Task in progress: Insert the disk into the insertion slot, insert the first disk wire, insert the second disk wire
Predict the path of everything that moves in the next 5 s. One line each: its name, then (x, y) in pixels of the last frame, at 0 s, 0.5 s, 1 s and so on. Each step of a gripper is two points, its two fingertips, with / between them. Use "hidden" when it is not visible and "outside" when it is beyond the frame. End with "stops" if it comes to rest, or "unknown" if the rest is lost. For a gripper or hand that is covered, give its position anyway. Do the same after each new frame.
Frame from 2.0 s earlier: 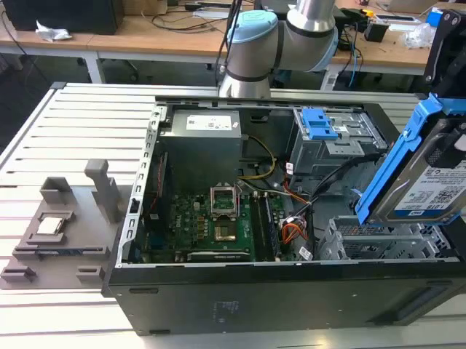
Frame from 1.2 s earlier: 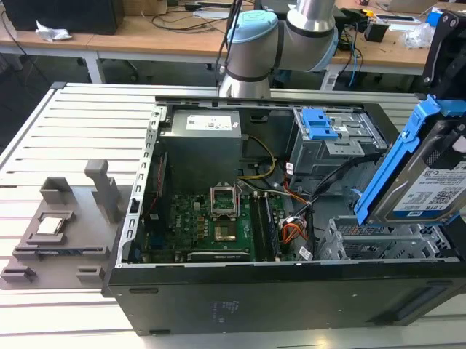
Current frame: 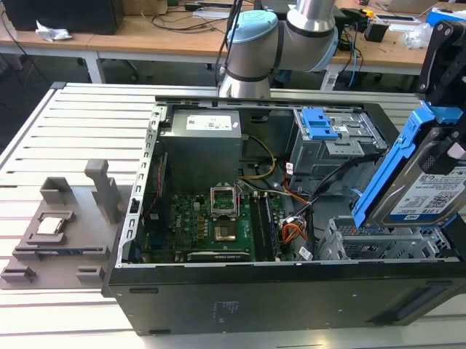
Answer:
hard disk in blue caddy: (427, 173) (426, 174) (424, 175) (424, 176) (422, 178) (421, 180) (419, 182) (419, 182) (417, 184) (415, 185) (413, 185)
gripper: (420, 145)/(435, 164) (419, 146)/(434, 166) (418, 147)/(433, 167) (417, 149)/(432, 168) (416, 151)/(430, 170) (414, 154)/(428, 173) (413, 155)/(427, 174) (413, 156)/(426, 175) (411, 158)/(425, 177) (409, 160)/(422, 179) (406, 159)/(419, 178)

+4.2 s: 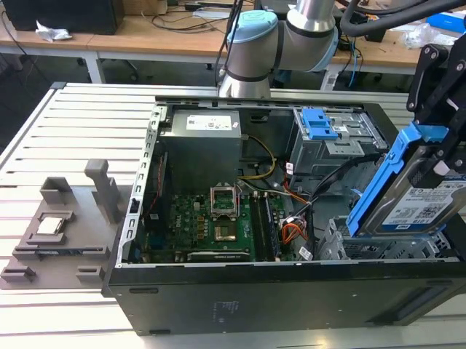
hard disk in blue caddy: (417, 185) (414, 185) (412, 185) (410, 185) (408, 185) (405, 185) (402, 188) (399, 192) (396, 195) (392, 199) (389, 204)
gripper: (411, 159)/(424, 178) (407, 161)/(420, 180) (405, 157)/(417, 176) (403, 160)/(415, 179) (401, 161)/(413, 180) (399, 160)/(410, 179) (397, 161)/(408, 180) (394, 166)/(405, 184) (392, 169)/(403, 187) (388, 176)/(398, 194) (383, 183)/(393, 201)

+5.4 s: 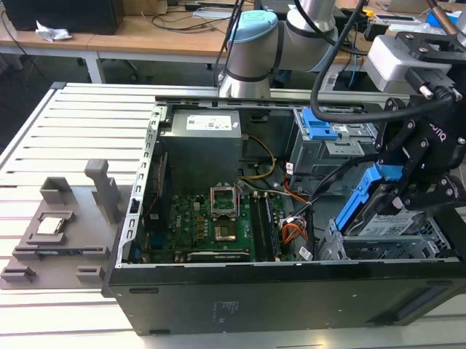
hard disk in blue caddy: (386, 208) (386, 208) (385, 209) (373, 228) (368, 236) stops
gripper: (380, 188)/(389, 206) (380, 188)/(389, 206) (380, 188)/(389, 207) (379, 186)/(391, 209) (379, 186)/(390, 209) (382, 195)/(385, 201) (384, 198)/(384, 198) (388, 198)/(388, 198) (403, 197)/(403, 198) (410, 200)/(410, 200) (410, 203)/(410, 204)

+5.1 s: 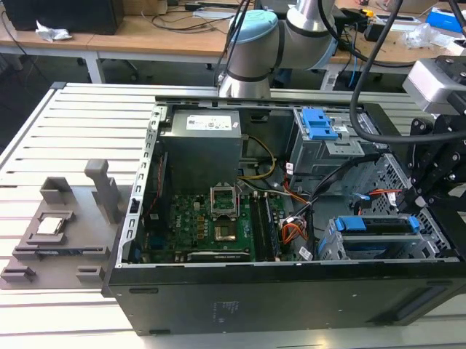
gripper: (410, 203)/(410, 204) (410, 203)/(410, 204) (410, 204)/(410, 204) (408, 200)/(413, 208) (404, 193)/(414, 210) (398, 182)/(407, 198) (400, 182)/(409, 197) (400, 184)/(410, 199) (400, 179)/(410, 194) stops

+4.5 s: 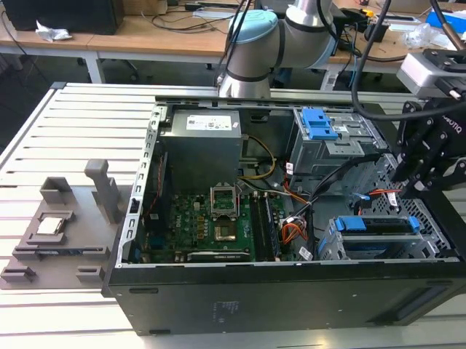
red and orange disk power wire: (382, 195) (382, 195) (382, 195) (382, 195) (383, 195) (384, 195) (383, 195) (375, 195) (366, 195) (359, 195) (355, 195)
gripper: (400, 176)/(410, 190) (401, 179)/(413, 193) (406, 182)/(419, 196) (407, 183)/(419, 196) (407, 183)/(419, 197) (411, 188)/(415, 192) (411, 188)/(414, 192) (402, 189)/(405, 192) (390, 189)/(393, 193) (382, 189)/(385, 193) (376, 190)/(379, 193)

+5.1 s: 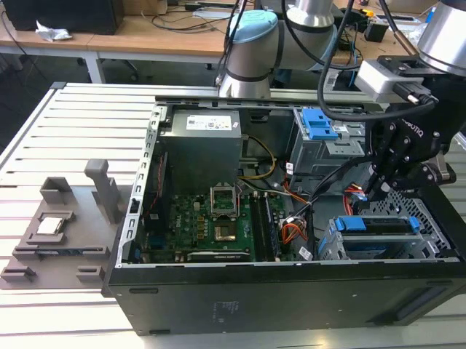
red and orange disk power wire: (354, 195) (357, 195) (360, 196) (363, 198) (367, 201) (370, 203) (373, 204) stops
gripper: (375, 190)/(378, 193) (375, 190)/(377, 193) (384, 189)/(386, 193) (388, 192)/(391, 196) (391, 199)/(394, 203) (392, 206)/(395, 210) (393, 209)/(396, 213) stops

